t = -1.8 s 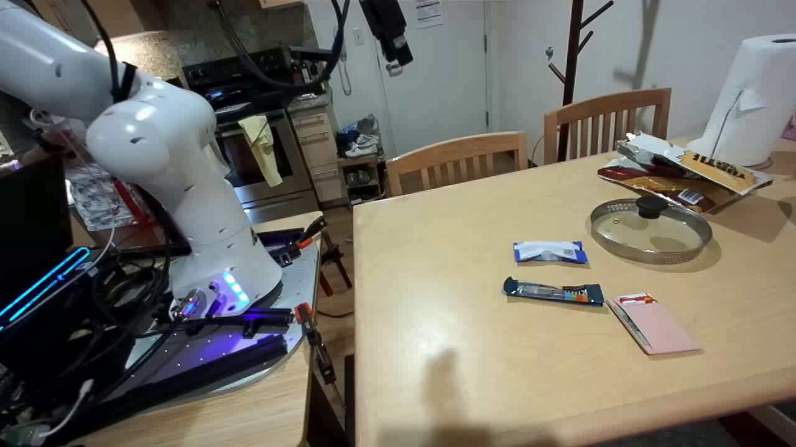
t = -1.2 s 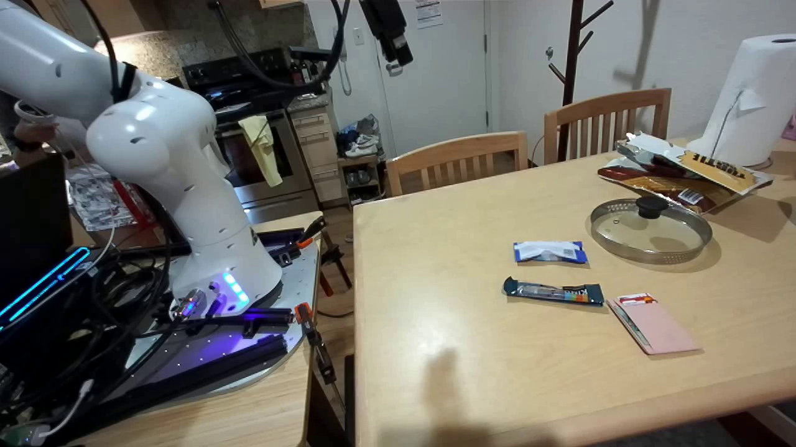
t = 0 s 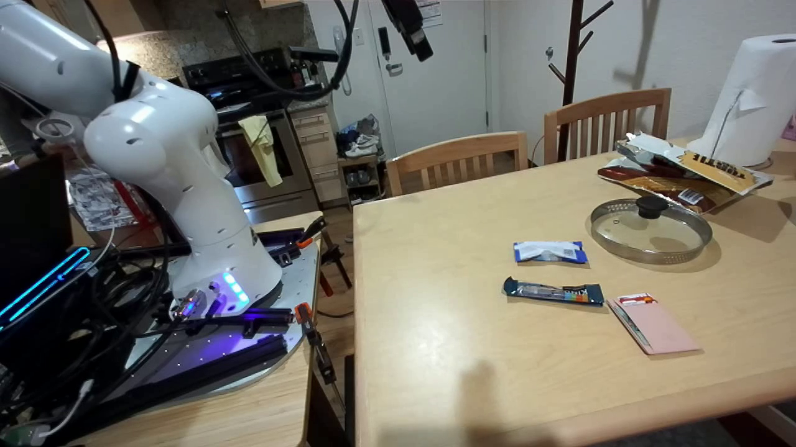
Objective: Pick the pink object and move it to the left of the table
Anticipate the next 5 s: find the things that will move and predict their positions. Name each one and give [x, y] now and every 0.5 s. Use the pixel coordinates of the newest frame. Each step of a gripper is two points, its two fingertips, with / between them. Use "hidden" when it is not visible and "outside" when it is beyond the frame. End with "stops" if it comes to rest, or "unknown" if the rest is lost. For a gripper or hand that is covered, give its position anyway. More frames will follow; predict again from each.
gripper: [426, 58]/[418, 52] [456, 76]/[451, 65] [470, 97]/[466, 80] [483, 122]/[481, 98] [508, 136]/[503, 110] [538, 137]/[527, 113] [559, 147]/[524, 128] [568, 142]/[513, 133] [569, 135]/[508, 130] [576, 139]/[508, 140] [591, 145]/[520, 151]

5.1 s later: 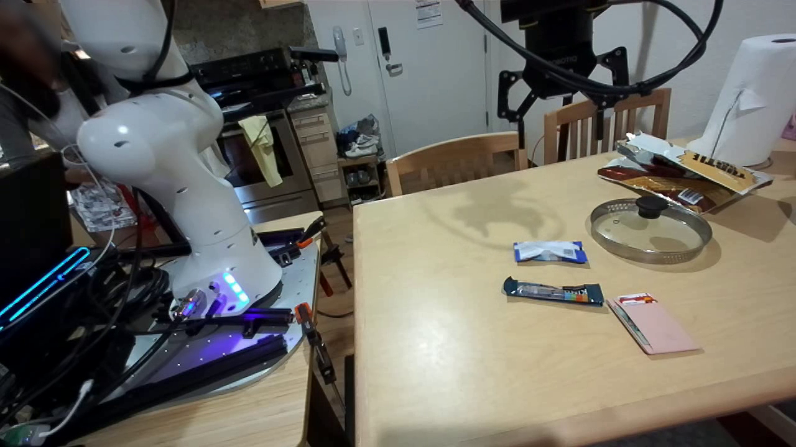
gripper: [596, 140]/[526, 148] [586, 147]/[522, 153] [585, 186]/[523, 187] [626, 176]/[558, 177] [664, 154]/[587, 156] [662, 153]/[588, 153] [671, 153]/[595, 153] [689, 154]/[621, 167] [667, 193]/[603, 201] [664, 221]/[603, 226] [661, 243]/[602, 246]

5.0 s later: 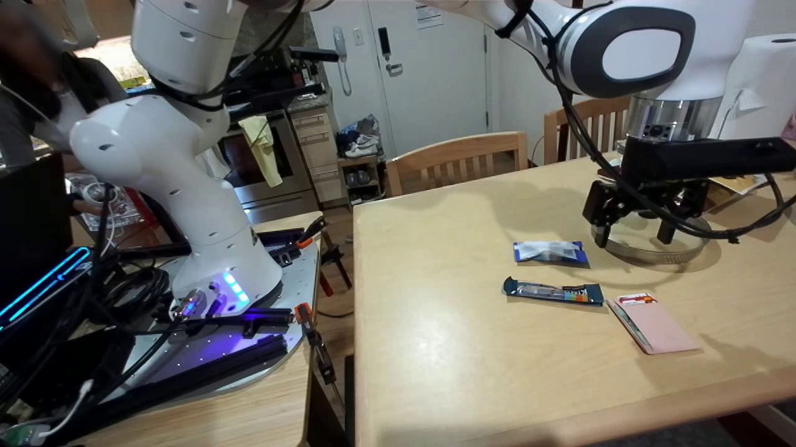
gripper: [661, 243]/[602, 246] [651, 263]/[596, 263] [646, 282]/[591, 280] [644, 291]/[589, 289] [651, 282]/[598, 280] [660, 282]/[605, 281] [672, 290]/[617, 294] [658, 306]/[605, 308] [653, 307]/[617, 309] [659, 309]/[606, 310] [656, 312]/[606, 313]

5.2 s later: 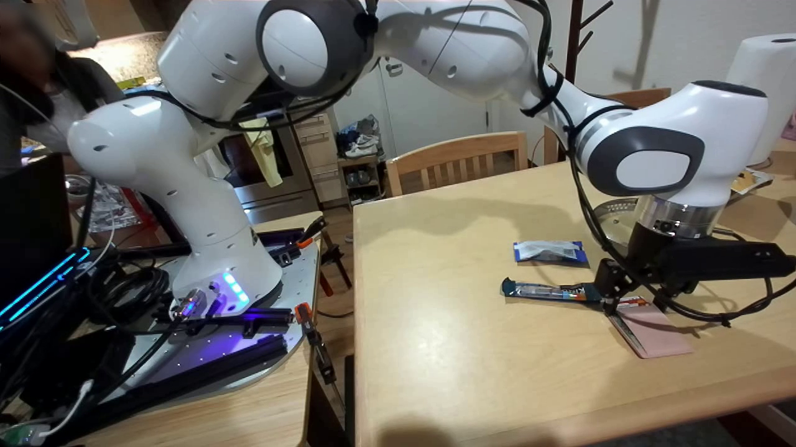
pink card wallet: [648, 328] [647, 327] [661, 314] [667, 282] [653, 241] [614, 227] [572, 221] [543, 212] [535, 206] stops
gripper: [655, 311]/[610, 313] [656, 310]/[620, 311] [662, 303]/[625, 305] [686, 262]/[646, 269] [656, 225]/[621, 235] [614, 211]/[584, 221] [583, 211]/[551, 215] [560, 199]/[531, 198] [555, 205]/[530, 198] [556, 204]/[538, 193] [555, 190]/[538, 179]

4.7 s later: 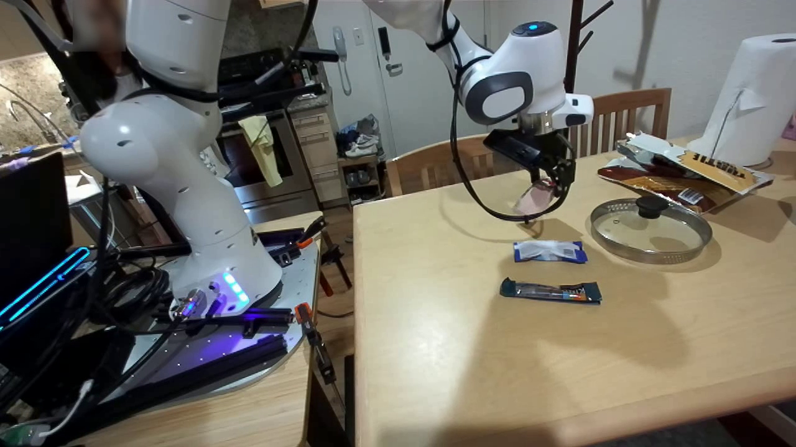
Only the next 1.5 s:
pink card wallet: [536, 202] [540, 206] [545, 210] [549, 214]

